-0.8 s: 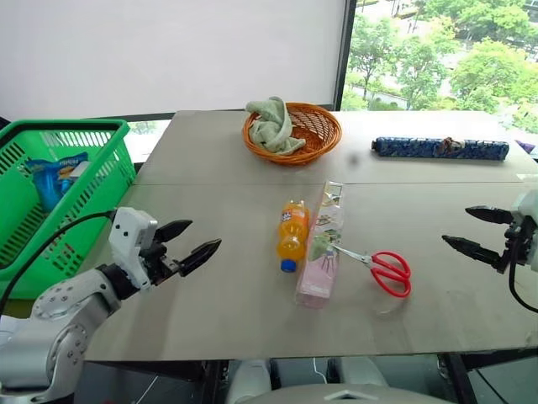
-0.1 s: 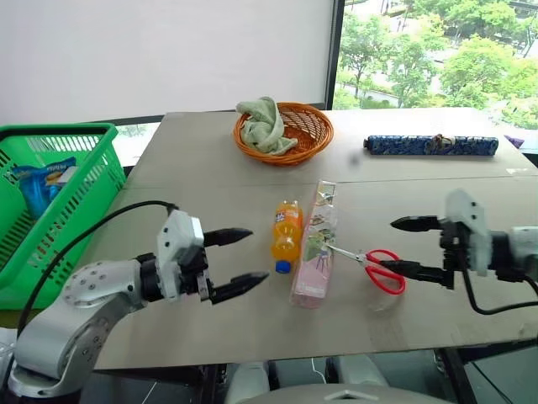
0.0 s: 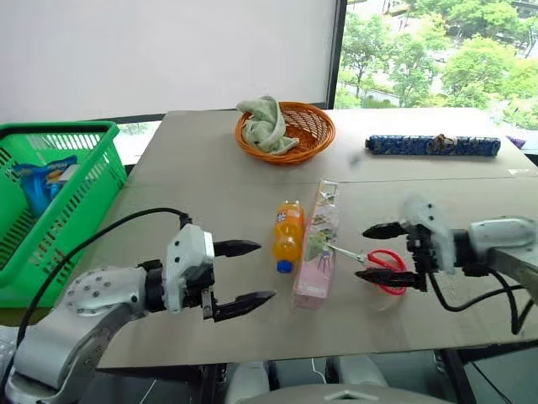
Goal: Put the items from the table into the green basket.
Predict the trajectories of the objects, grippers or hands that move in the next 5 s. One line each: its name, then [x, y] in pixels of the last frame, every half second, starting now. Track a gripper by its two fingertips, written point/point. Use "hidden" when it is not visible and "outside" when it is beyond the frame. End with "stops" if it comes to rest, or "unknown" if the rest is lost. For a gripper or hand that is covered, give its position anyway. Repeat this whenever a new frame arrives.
red-handled scissors: [377, 268] [388, 269] [404, 263] [448, 239] [468, 234] [472, 241] [461, 237] [446, 229] [439, 226] [479, 247] [479, 246]
orange soda bottle: [288, 235] [299, 234] [309, 233] [304, 233] [300, 233] [304, 233] [301, 233] [290, 234] [241, 215] hidden [20, 157]
long pink box: [317, 246] [328, 246] [337, 247] [333, 245] [330, 244] [333, 246] [330, 245] [320, 244] [314, 244] [338, 248] [338, 248]
left gripper: [261, 246]/[276, 293] [260, 250]/[277, 299] [258, 250]/[278, 301] [262, 241]/[280, 291] [256, 237]/[277, 282] [235, 221]/[262, 252] [261, 210]/[289, 215] [282, 222]/[306, 237] [232, 213]/[257, 218] outside [4, 164]/[27, 180]
right gripper: [362, 234]/[355, 274] [361, 241]/[356, 265] [367, 240]/[363, 250] [417, 212]/[412, 219] [441, 195]/[427, 208] [394, 199]/[383, 231] [404, 202]/[392, 246] [402, 191]/[386, 237] [367, 181]/[353, 229] [266, 151]/[254, 200] [247, 127]/[229, 174]

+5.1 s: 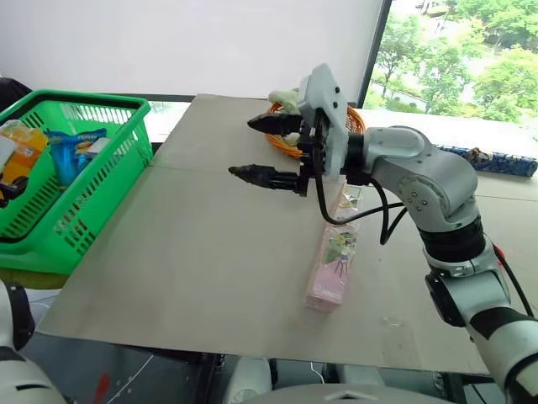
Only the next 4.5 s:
red-handled scissors: [477, 245] [467, 237] [456, 233] [445, 230] [443, 230] [446, 233] [442, 230] [460, 237] hidden [457, 237]
orange soda bottle: [20, 157] [64, 214] [56, 222] [48, 231] [49, 233] [54, 234] [48, 234] hidden hidden hidden
long pink box: [336, 247] [330, 245] [324, 245] [317, 245] [317, 245] [312, 240] [260, 212] [62, 120] [22, 146] [57, 194]
left gripper: [4, 164]/[27, 180] [3, 151]/[35, 152] [130, 174]/[159, 180] [257, 196]/[282, 208] [312, 212]/[335, 230] [306, 218]/[325, 235] [246, 198]/[267, 204] [46, 120]/[69, 121] [7, 112]/[30, 114] [37, 50]/[94, 52]
right gripper: [247, 123]/[228, 169] [257, 106]/[233, 151] [315, 140]/[293, 183] [372, 175]/[353, 214] [409, 205]/[392, 242] [413, 217]/[398, 253] [365, 196]/[353, 235] [284, 136]/[267, 180] [279, 129]/[262, 176] [324, 130]/[300, 168]

